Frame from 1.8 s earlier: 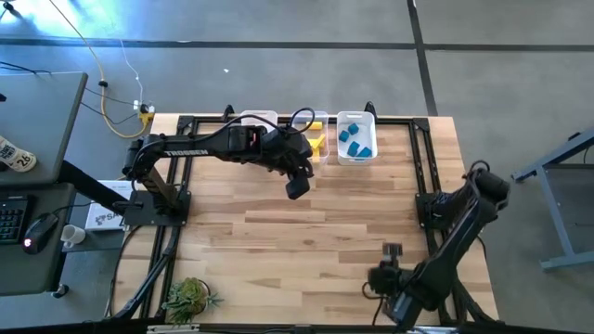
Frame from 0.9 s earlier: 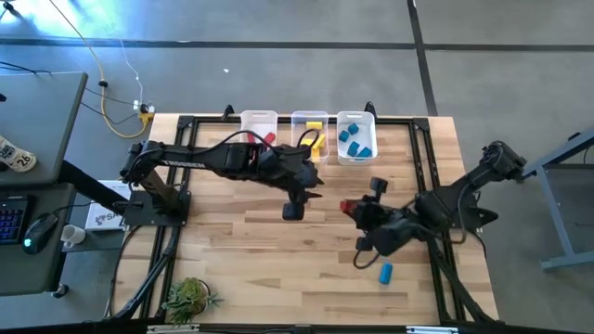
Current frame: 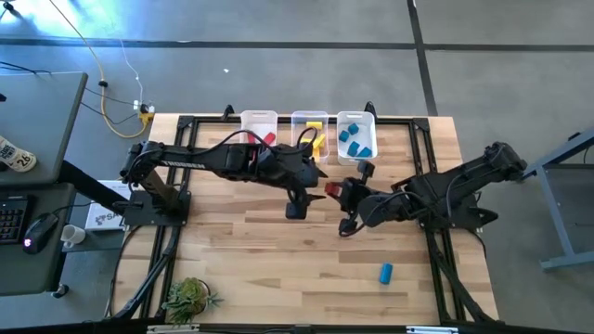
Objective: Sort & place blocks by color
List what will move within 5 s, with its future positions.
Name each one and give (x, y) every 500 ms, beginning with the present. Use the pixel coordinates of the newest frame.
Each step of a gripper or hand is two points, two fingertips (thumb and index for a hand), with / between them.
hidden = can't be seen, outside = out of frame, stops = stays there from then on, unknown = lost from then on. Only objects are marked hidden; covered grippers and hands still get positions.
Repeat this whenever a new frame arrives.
robot's left gripper: (327, 178)/(325, 196) (329, 176)/(328, 194) (328, 180)/(328, 190) (324, 180)/(324, 185) (292, 152)/(292, 157) (267, 128)/(269, 133) (256, 131)/(259, 134) (255, 132)/(261, 139) (256, 135)/(263, 144) (266, 152)/(271, 163) (269, 158)/(274, 170)
robot's right gripper: (329, 191)/(331, 186) (326, 190)/(328, 185) (325, 191)/(327, 186) (324, 193)/(327, 183) (324, 192)/(328, 180) (324, 197)/(328, 185) (334, 214)/(338, 203) (356, 239)/(359, 228) (377, 262)/(373, 251) (391, 276)/(383, 267) (392, 275)/(382, 269)

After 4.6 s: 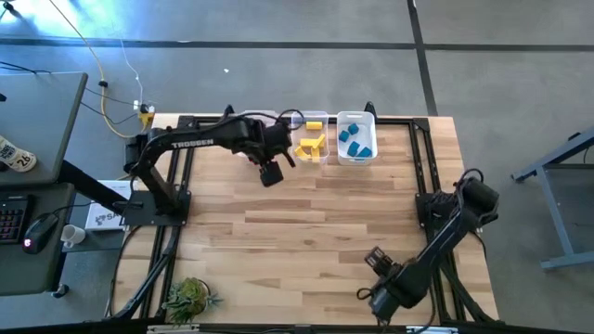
blue cylinder block: hidden hidden (385, 273) (388, 273) (386, 270) (363, 237) (352, 181) (345, 136) hidden hidden (344, 149)
robot's left gripper: (268, 155)/(272, 167) (268, 158)/(274, 170) (268, 158)/(274, 170) (268, 158)/(274, 170) (268, 158)/(274, 170) (270, 160)/(275, 172) (267, 156)/(271, 169) (253, 159)/(258, 171) (242, 167)/(247, 178) (239, 177)/(241, 188) (238, 183)/(237, 194)
robot's right gripper: (392, 277)/(384, 269) (392, 276)/(383, 270) (387, 284)/(378, 277) (387, 282)/(380, 276) (386, 279)/(380, 275) (357, 248)/(354, 243) (344, 193)/(342, 187) (342, 146)/(344, 140) (343, 126)/(347, 121) (342, 124)/(346, 120) (341, 124)/(349, 116)

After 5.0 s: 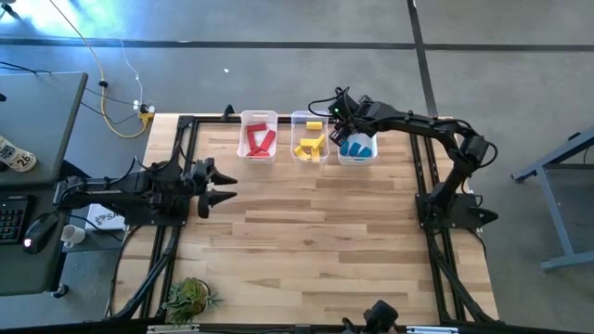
robot's right gripper: (342, 124)/(349, 116) (332, 139)/(338, 131) (336, 137)/(341, 127) (344, 158)/(347, 147) (349, 182)/(350, 171) (352, 195)/(353, 185) (356, 195)/(358, 185) (364, 191)/(366, 180) stops

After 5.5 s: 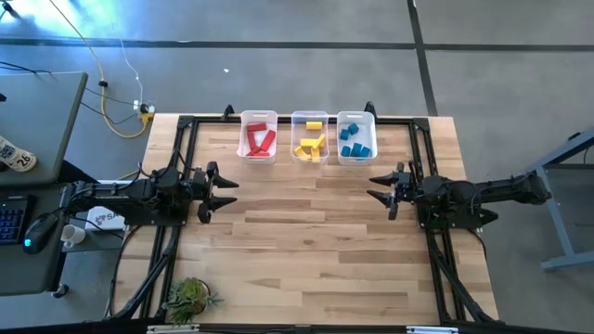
human hand: outside outside outside outside (6, 253)/(16, 239) (15, 229)/(34, 215) stops

